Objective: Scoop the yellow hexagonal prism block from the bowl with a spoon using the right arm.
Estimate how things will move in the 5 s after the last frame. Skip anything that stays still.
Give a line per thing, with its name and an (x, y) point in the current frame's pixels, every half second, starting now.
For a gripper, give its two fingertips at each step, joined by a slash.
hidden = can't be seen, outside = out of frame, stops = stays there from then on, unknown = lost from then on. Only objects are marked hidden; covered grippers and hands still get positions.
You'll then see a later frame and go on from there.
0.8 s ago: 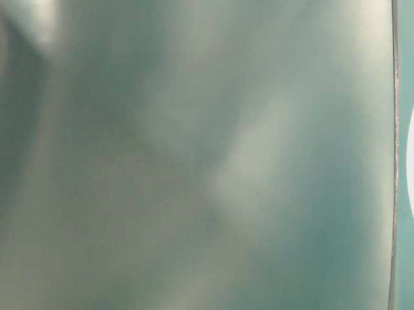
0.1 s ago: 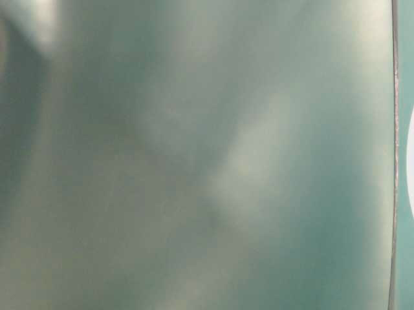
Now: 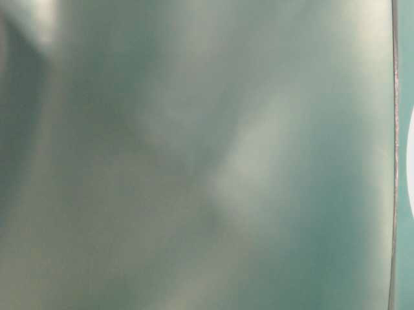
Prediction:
red plastic spoon: hidden hidden hidden hidden hidden hidden hidden hidden (371, 71) (379, 79) (390, 76)
robot's right gripper: outside outside outside outside outside outside outside outside (333, 42)/(328, 53) (377, 68)/(368, 75) outside/(402, 80)

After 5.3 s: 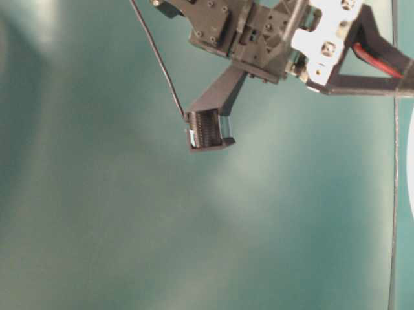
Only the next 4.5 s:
red plastic spoon: (392, 72) (389, 95) (387, 120) (386, 145) (384, 153) (342, 149) (275, 137) (227, 124) (229, 114) (230, 114)
yellow hexagonal prism block: hidden hidden hidden hidden hidden hidden hidden (230, 171) (233, 156) (235, 156)
robot's right gripper: outside outside (408, 148)/(395, 145) (394, 163)/(383, 158) (388, 166)/(378, 161) (370, 175)/(362, 169) (292, 161)/(292, 158) (188, 83)/(199, 89) (201, 81)/(210, 88) (199, 81)/(209, 88)

